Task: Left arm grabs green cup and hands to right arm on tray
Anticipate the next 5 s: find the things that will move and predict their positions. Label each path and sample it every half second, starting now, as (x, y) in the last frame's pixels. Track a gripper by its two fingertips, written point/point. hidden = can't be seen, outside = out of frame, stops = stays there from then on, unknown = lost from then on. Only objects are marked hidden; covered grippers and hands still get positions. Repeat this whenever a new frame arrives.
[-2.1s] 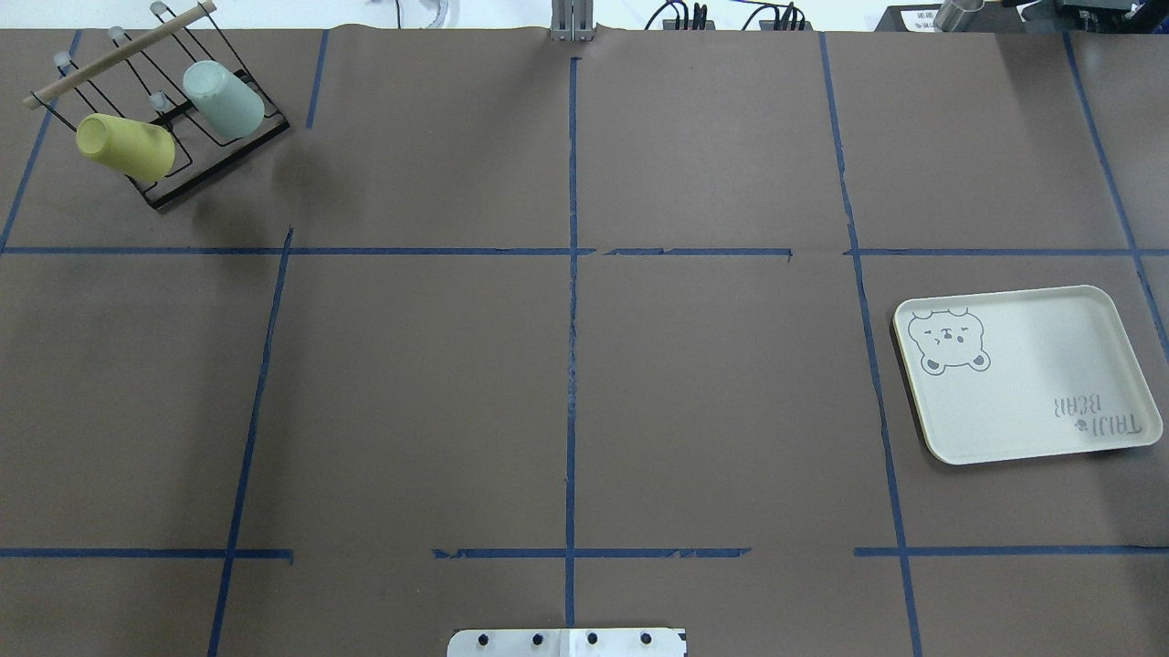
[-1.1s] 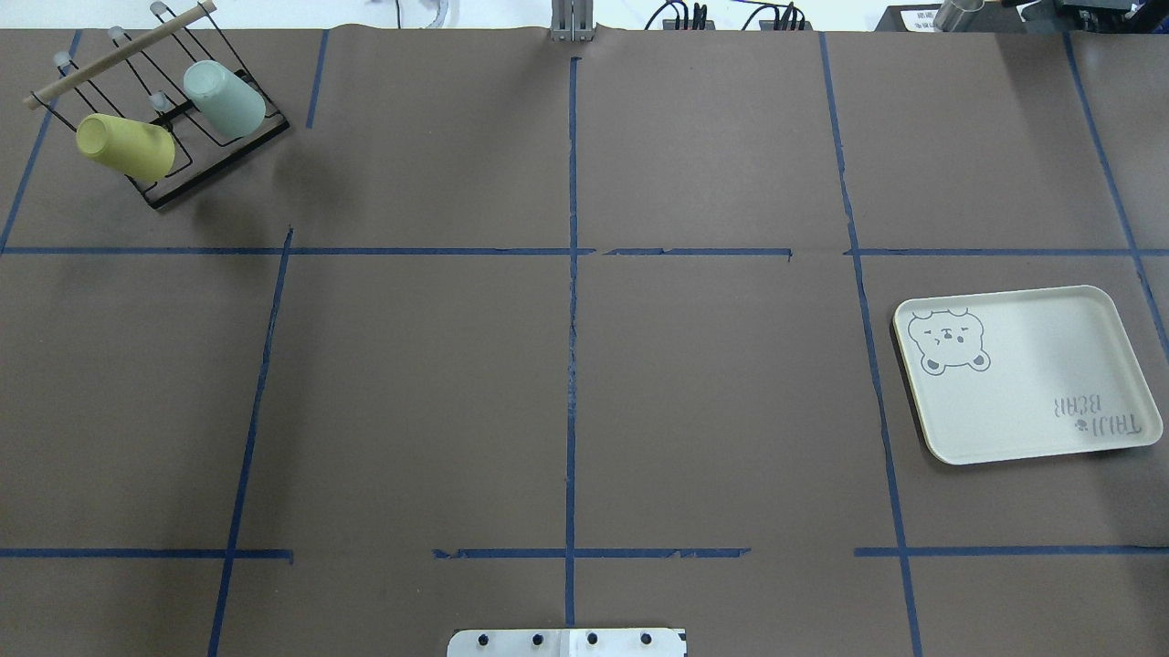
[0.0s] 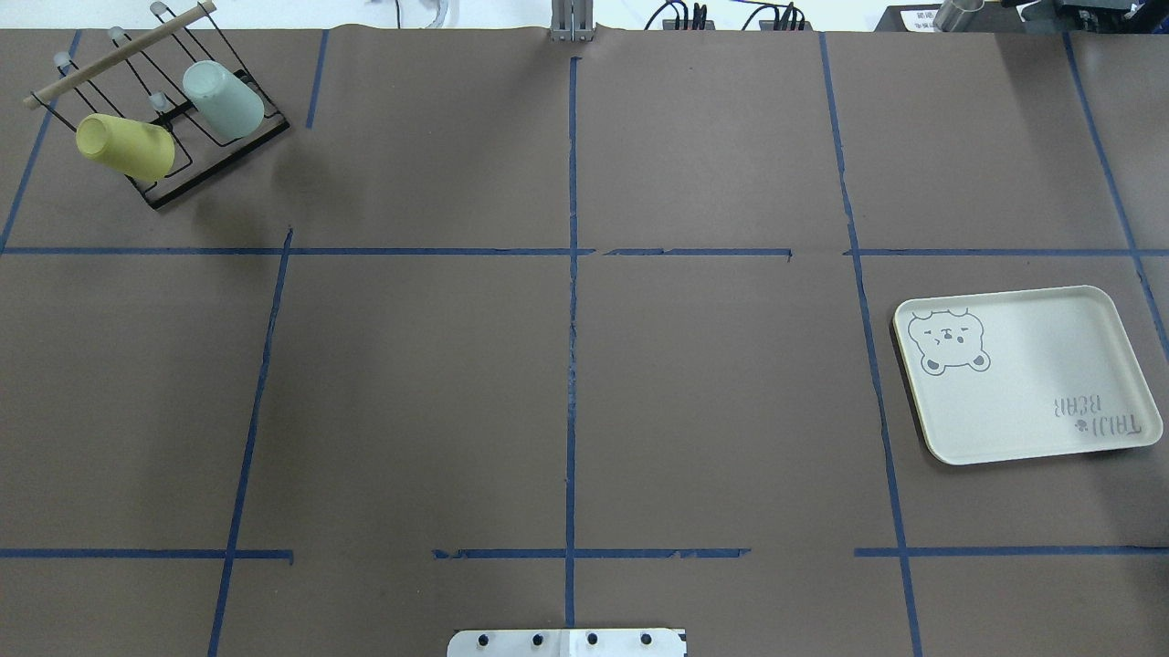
pale green cup: (223, 99) (223, 99) (223, 99) (223, 99) (215, 96) (191, 88) (168, 80) (163, 103) (173, 152) (241, 220) (347, 298)
robot's left gripper: outside (107, 52)/(169, 68) (167, 62)/(231, 82) (184, 75)/(245, 96) (190, 88)/(248, 108) (190, 82)/(233, 96) (143, 59)/(192, 71) (78, 102)/(133, 113) (111, 153)/(164, 153) (218, 236)/(259, 222) (320, 316)/(350, 293)
robot's right gripper: outside outside outside outside outside outside outside outside (1122, 319)/outside (980, 301)/(1025, 306) (843, 304)/(881, 321)

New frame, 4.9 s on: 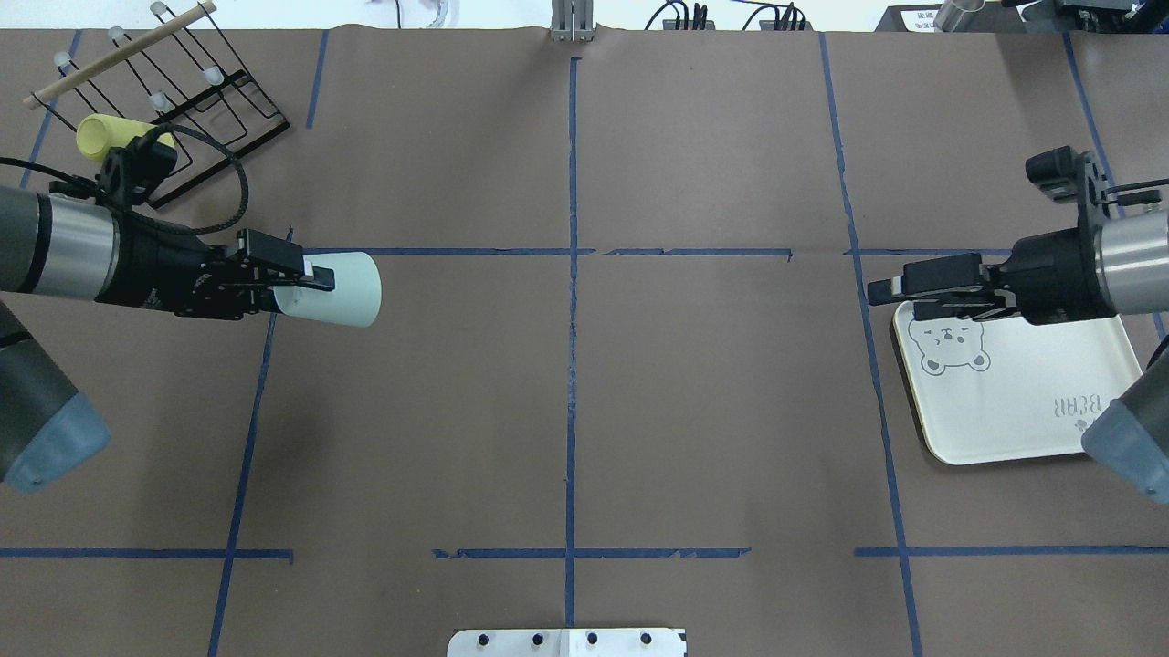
pale green cup: (329, 288) (425, 339) (488, 390) (507, 420) (517, 434) (524, 438) (531, 439) (542, 449) stops
robot's left gripper: (303, 304)/(336, 283) (413, 362)/(435, 335) (470, 412)/(481, 385) (501, 448)/(499, 420) (509, 459)/(503, 431) (513, 461)/(508, 432) (520, 463)/(515, 432) (531, 472)/(528, 440) (542, 480)/(538, 448) stops
robot's right gripper: (865, 300)/(904, 315) (757, 317)/(789, 339) (657, 329)/(677, 357) (593, 349)/(609, 381) (582, 382)/(594, 412) (572, 406)/(585, 434) (557, 407)/(572, 435) (542, 399)/(559, 428) (523, 395)/(542, 422) stops

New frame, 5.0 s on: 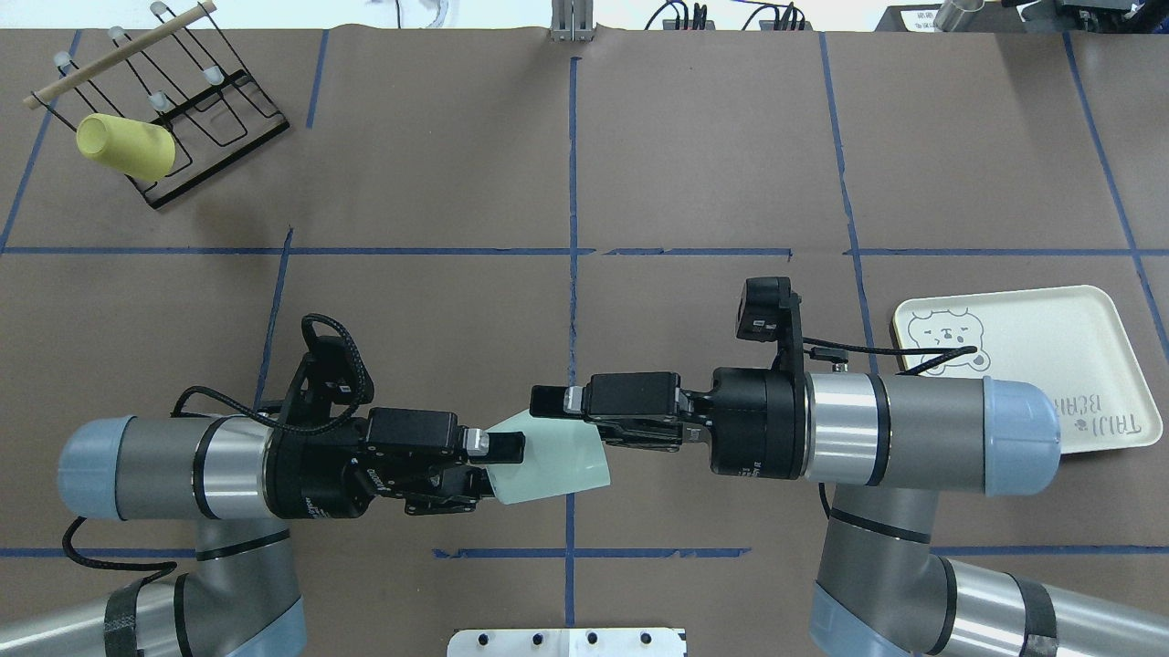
pale green cup: (550, 449) (549, 446) (542, 439) (539, 426) (539, 411) (591, 360) (694, 315) (826, 296) (991, 269) (1133, 269) (1155, 298)
robot's left gripper: (536, 480)/(532, 448) (536, 480)/(531, 448) (527, 462)/(518, 419) (499, 365)/(491, 314) (472, 320)/(472, 269) (442, 280)/(461, 230) (340, 233)/(384, 196) (197, 233)/(262, 224) outside/(38, 280) outside outside
robot's right gripper: (531, 400)/(544, 418) (536, 406)/(542, 414) (537, 409)/(539, 412) (538, 409)/(539, 411) (541, 404)/(542, 405) (580, 350)/(582, 351) (656, 305)/(659, 306) (782, 300)/(785, 300) (945, 284)/(948, 283) (1100, 292)/(1103, 290) (1124, 310)/(1127, 309)

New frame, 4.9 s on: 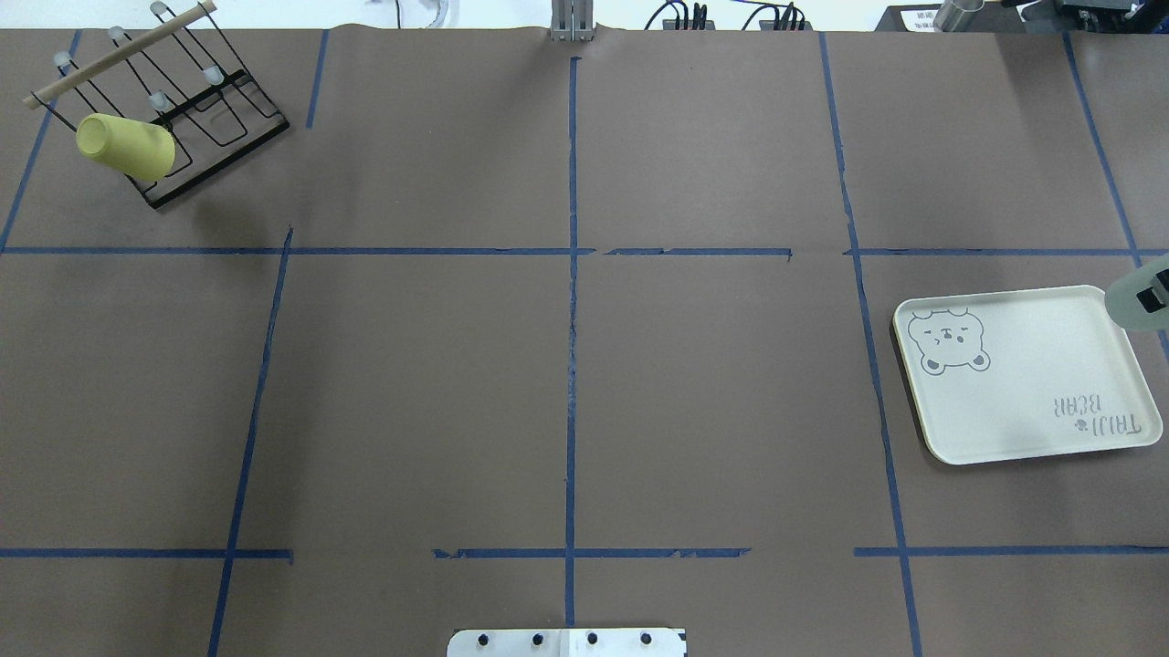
pale green cup: (1162, 292) (1123, 325) (1079, 364) (1052, 374) stops
robot's right gripper: (1127, 309)/(1130, 308) (1087, 336)/(1089, 336) (1029, 381)/(1032, 381) (1020, 392)/(1026, 391) (996, 390)/(1038, 381) (1064, 361)/(1129, 344) outside outside outside stops

